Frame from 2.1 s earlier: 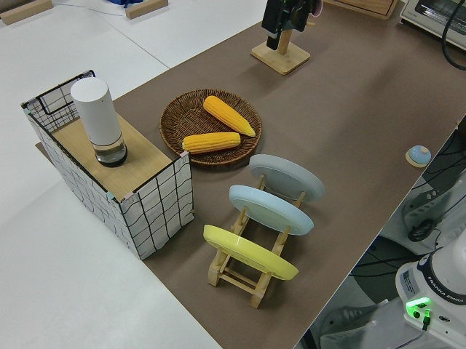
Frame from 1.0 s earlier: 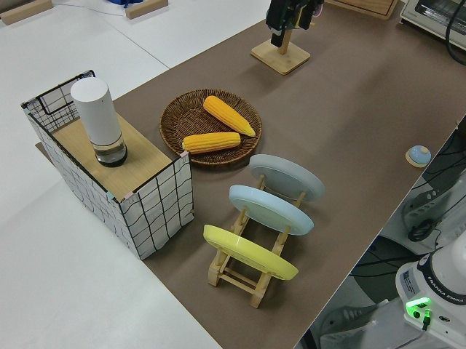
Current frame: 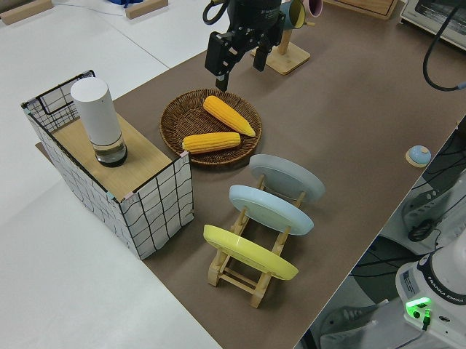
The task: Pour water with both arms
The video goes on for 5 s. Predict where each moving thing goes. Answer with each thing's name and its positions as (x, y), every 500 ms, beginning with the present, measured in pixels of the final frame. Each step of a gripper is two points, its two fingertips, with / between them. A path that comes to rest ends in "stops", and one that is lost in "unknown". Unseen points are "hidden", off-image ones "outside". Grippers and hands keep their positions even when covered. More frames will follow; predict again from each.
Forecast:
robot's left gripper: (260, 68)/(226, 86) (227, 93)/(188, 114) (187, 118)/(143, 144) (152, 104)/(105, 128) (132, 108)/(87, 133) (125, 104)/(83, 131) (118, 112)/(78, 138) (118, 108)/(78, 133) (119, 107)/(79, 132) (119, 108)/(81, 133) (119, 111)/(82, 136)

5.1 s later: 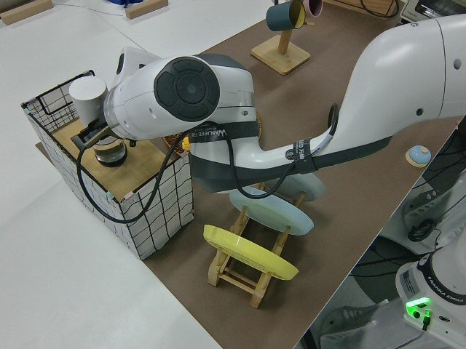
clear water bottle with white wrap: (100, 121) (100, 121) (101, 121) (101, 121) (101, 121) (101, 118) (100, 114) (100, 111) (102, 105) (104, 100) (107, 93)
robot's left gripper: (119, 112)/(82, 136) (111, 116)/(85, 133) (110, 116)/(85, 133) (110, 116)/(85, 133) (110, 116)/(85, 133) (110, 116)/(85, 132) (109, 110)/(83, 126) (109, 105)/(83, 122) (110, 103)/(83, 120) (114, 97)/(87, 113) (121, 84)/(93, 101)

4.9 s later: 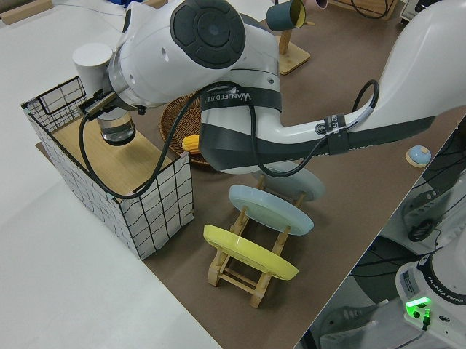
clear water bottle with white wrap: (106, 95) (114, 76) (123, 57) (137, 43) (155, 33) (173, 23) (213, 27) (254, 32) (271, 45) (288, 57) (303, 68)
pink mug: (315, 1) hidden hidden hidden hidden hidden hidden (355, 16) (343, 41) (330, 65) (314, 84)
robot's left gripper: (120, 86)/(93, 103) (130, 67)/(103, 84) (136, 53)/(108, 71) (147, 39)/(120, 56) (173, 23)/(149, 38) (201, 21)/(179, 37) (230, 27)/(212, 44) (259, 31)/(243, 48) (278, 44)/(263, 61) (297, 58)/(282, 74) (307, 68)/(293, 83)
robot's right gripper: outside outside outside outside outside outside outside (369, 11)/(368, 11) (362, 31)/(361, 31) (336, 75)/(334, 75) (324, 91)/(322, 90)

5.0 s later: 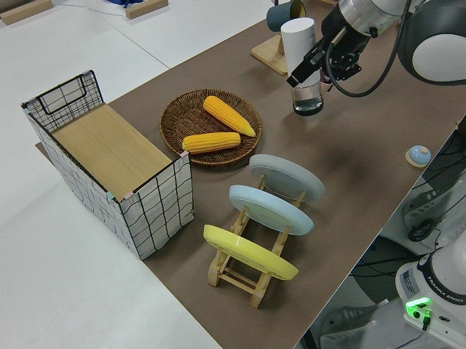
clear water bottle with white wrap: (303, 68) (306, 69) (311, 69) (316, 70) (322, 70) (331, 75) (340, 79) (346, 85) (342, 93) (339, 99) (338, 101)
pink mug: (314, 84) (305, 97) (303, 101) (302, 104) stops
robot's left gripper: (307, 68)/(293, 83) (310, 69)/(296, 84) (310, 71)/(296, 85) (311, 72)/(296, 86) (326, 71)/(310, 83) (336, 75)/(320, 86) (343, 83)/(326, 95) (352, 86)/(335, 96) (350, 95)/(333, 104) (342, 102)/(326, 111) (343, 103)/(326, 111)
robot's right gripper: (324, 91)/(322, 90) (319, 99)/(317, 98) (320, 104)/(312, 101) (331, 93)/(307, 85) (346, 51)/(324, 49) outside/(358, 6) outside outside outside outside outside

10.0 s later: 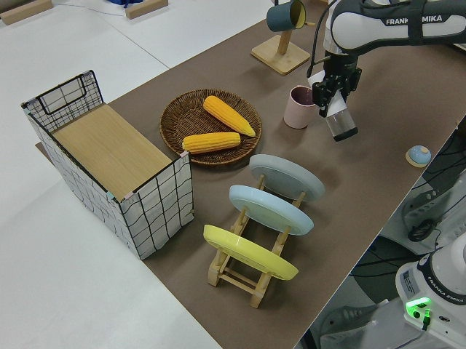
clear water bottle with white wrap: (332, 105) (331, 104) (331, 103) (323, 96) (314, 89) (300, 70) (280, 38) (252, 17) (207, 18) (173, 48) (144, 74)
robot's left gripper: (339, 108)/(323, 116) (339, 109)/(323, 116) (339, 107)/(323, 115) (333, 100)/(318, 108) (324, 90)/(310, 100) (299, 74)/(285, 86) (280, 44)/(266, 58) (256, 9)/(241, 24) (205, 21)/(186, 34) (175, 40)/(151, 54) (152, 74)/(125, 88)

